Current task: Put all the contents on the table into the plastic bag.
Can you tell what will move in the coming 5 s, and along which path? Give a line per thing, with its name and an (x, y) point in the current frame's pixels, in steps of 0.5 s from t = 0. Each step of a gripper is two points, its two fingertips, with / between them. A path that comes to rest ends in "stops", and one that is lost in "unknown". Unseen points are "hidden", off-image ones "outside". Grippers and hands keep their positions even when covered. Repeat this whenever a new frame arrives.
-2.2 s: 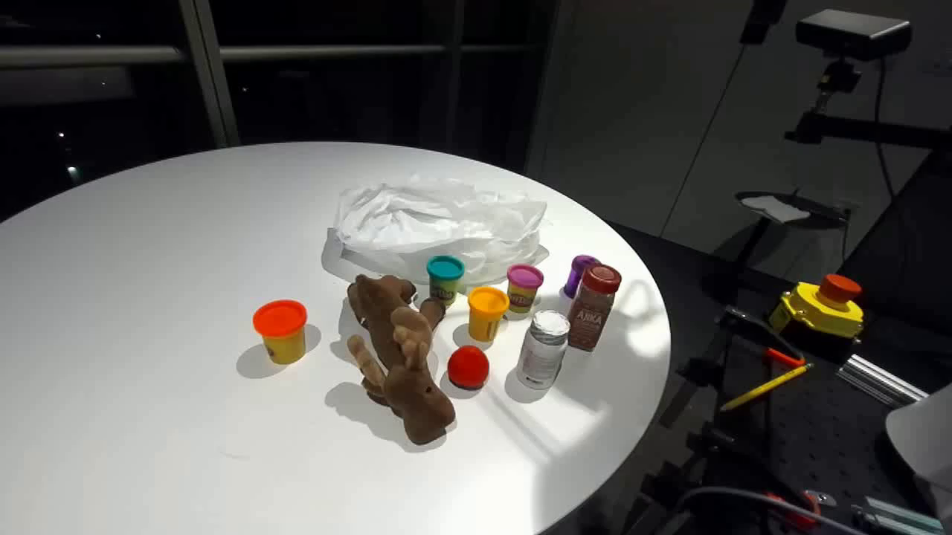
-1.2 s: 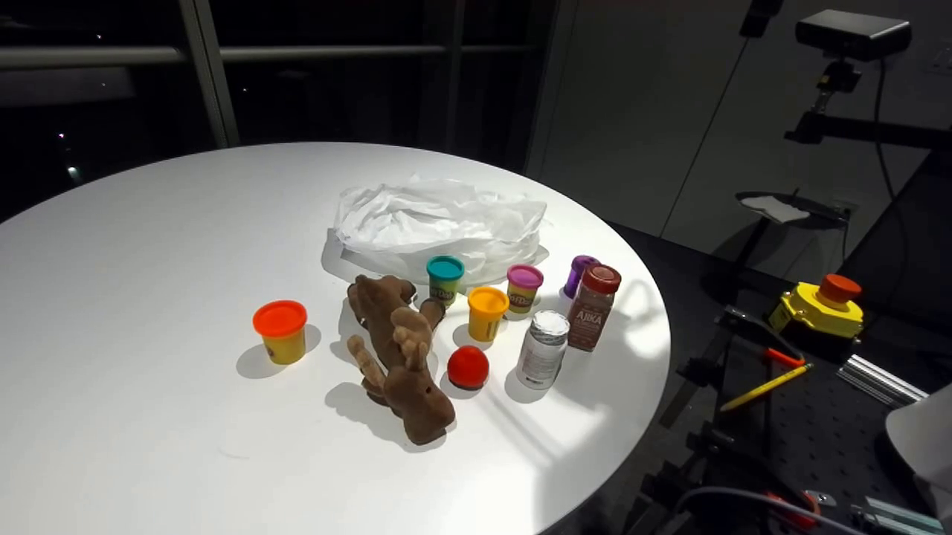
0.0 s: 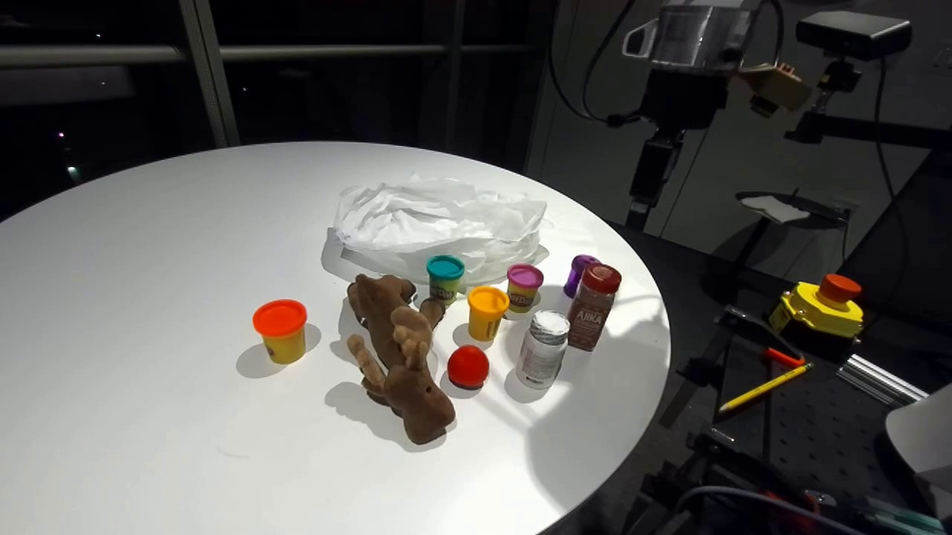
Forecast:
small purple container: (580, 276) (580, 276) (579, 277) (580, 277) (586, 259) (574, 200) (514, 158) (465, 178) (447, 195) (441, 205) (437, 213)
gripper: (647, 204)/(635, 227) (628, 246)/(613, 273) (609, 256)/(589, 280) (584, 265)/(570, 279) (590, 260)/(578, 271) (579, 190)/(565, 199) (513, 135)/(495, 142) (464, 172)/(445, 180) (445, 188)/(425, 197) (447, 202)/(420, 213) (495, 178)/(460, 196)

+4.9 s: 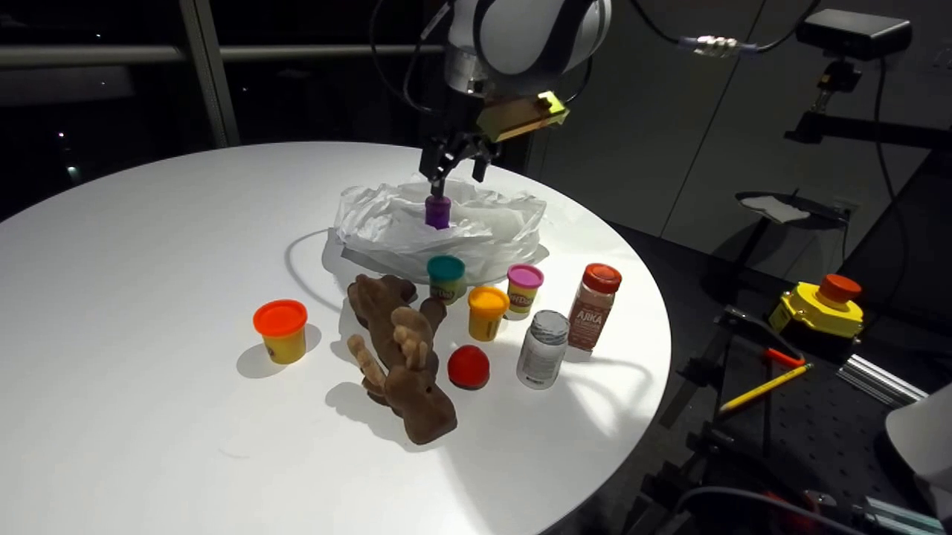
yellow tub with pink lid: (524, 288) (524, 288) (524, 288) (524, 288) (524, 288) (525, 287) (532, 271) (525, 177) (500, 157) (488, 195) (483, 213)
gripper: (476, 179)/(439, 196) (551, 190)/(529, 211) (581, 238)/(565, 264) (558, 259)/(537, 285) (533, 261)/(508, 286) (539, 266)/(516, 291) (535, 273)/(521, 288) (537, 170)/(519, 181) (506, 142)/(486, 150) (496, 194)/(476, 204) (490, 207)/(470, 215)

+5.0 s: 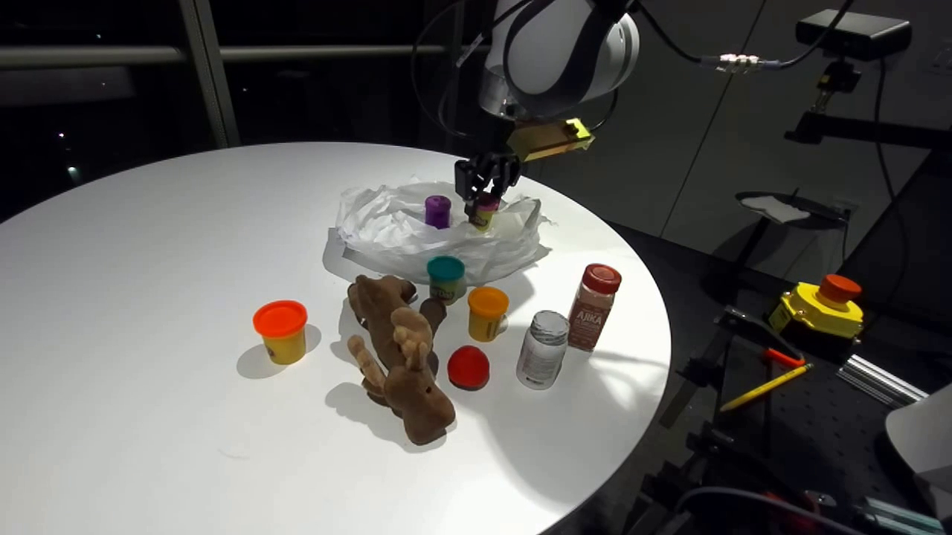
spice jar with red lid: (592, 308) (592, 308) (592, 308) (592, 308) (592, 308) (592, 308) (592, 306) (581, 277) (510, 187) (422, 173) (410, 186)
gripper: (490, 207)/(470, 215) (488, 205)/(460, 212) (533, 169)/(496, 180) (603, 202)/(586, 225) (613, 242)/(615, 275) (610, 259)/(621, 294) (601, 274)/(609, 296) (593, 250)/(598, 267) (520, 126)/(514, 141) (434, 136)/(416, 152) (415, 195)/(396, 210)

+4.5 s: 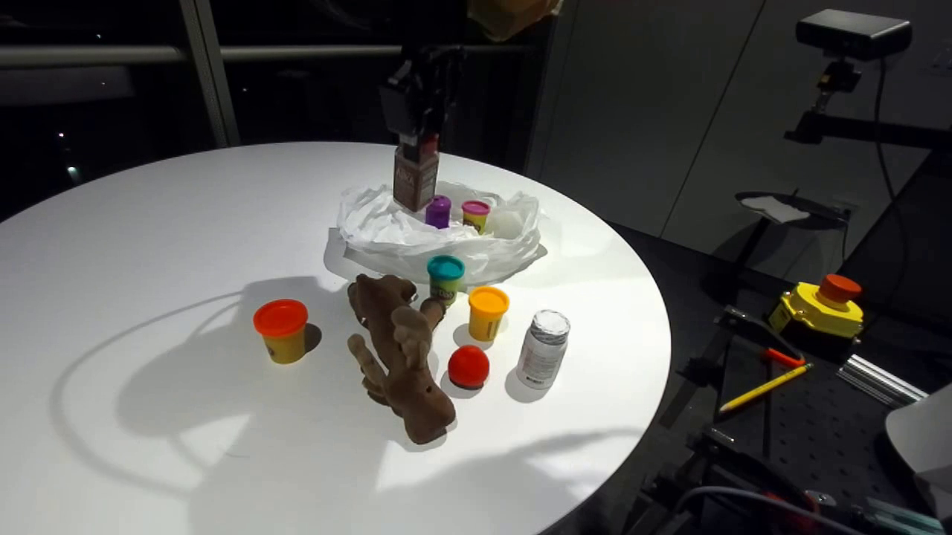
spice jar with red lid: (416, 172) (410, 187) (403, 201) (397, 214) stops
gripper: (432, 141)/(414, 158) (414, 197)/(395, 212) (416, 207)/(397, 221) (411, 190)/(391, 202) (412, 194)/(393, 206) (420, 173)/(386, 193) (469, 164)/(430, 185) (501, 240)/(464, 266) (483, 267)/(437, 283) (468, 272)/(422, 286) (447, 277)/(420, 285)

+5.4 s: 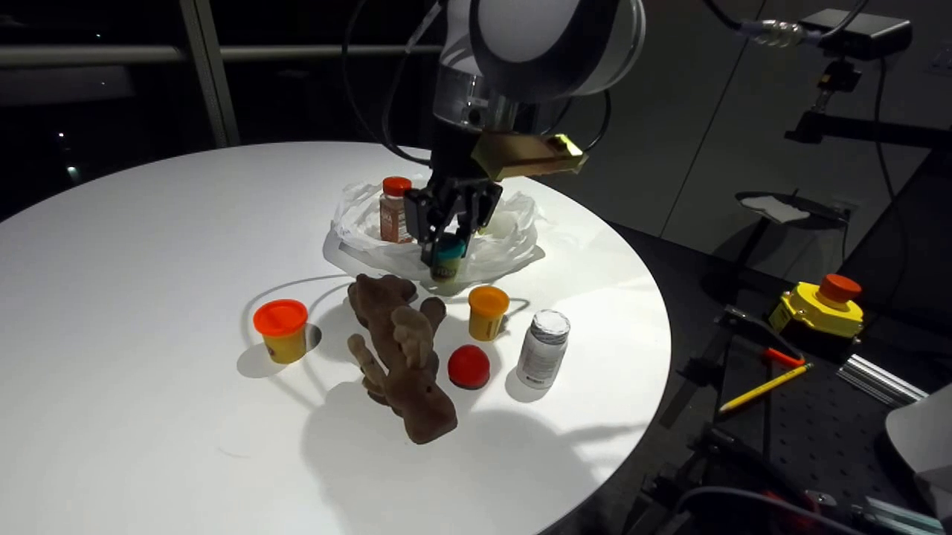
yellow tub with teal lid: (446, 259) (460, 183) (452, 204) (437, 218) (431, 225) stops
yellow tub with light orange lid: (486, 314) (486, 314) (486, 314) (486, 314) (486, 314) (486, 314) (486, 314) (486, 314) (488, 313) (492, 302) (489, 274)
gripper: (457, 254)/(430, 262) (473, 177)/(446, 181) (463, 199)/(440, 204) (446, 216)/(425, 221) (447, 209)/(417, 217) (471, 183)/(434, 191) (505, 247)/(473, 270) (500, 280)/(471, 319) (493, 279)/(464, 318) (489, 289)/(471, 311) (483, 223)/(461, 240)

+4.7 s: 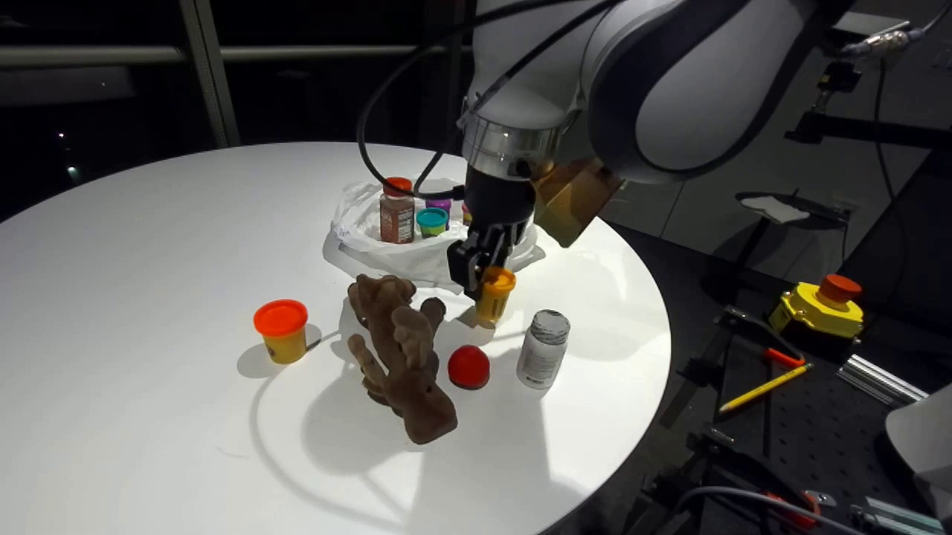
yellow tub with light orange lid: (494, 294) (486, 256) (477, 218) (472, 221) (469, 229) stops
gripper: (491, 275)/(472, 296) (474, 181)/(450, 194) (480, 197)/(458, 208) (474, 210)/(455, 221) (469, 220)/(451, 232) (465, 235)/(449, 249) (473, 171)/(439, 192) (503, 141)/(465, 162) (548, 229)/(516, 263) (558, 284)/(534, 325) (557, 302)/(537, 342)

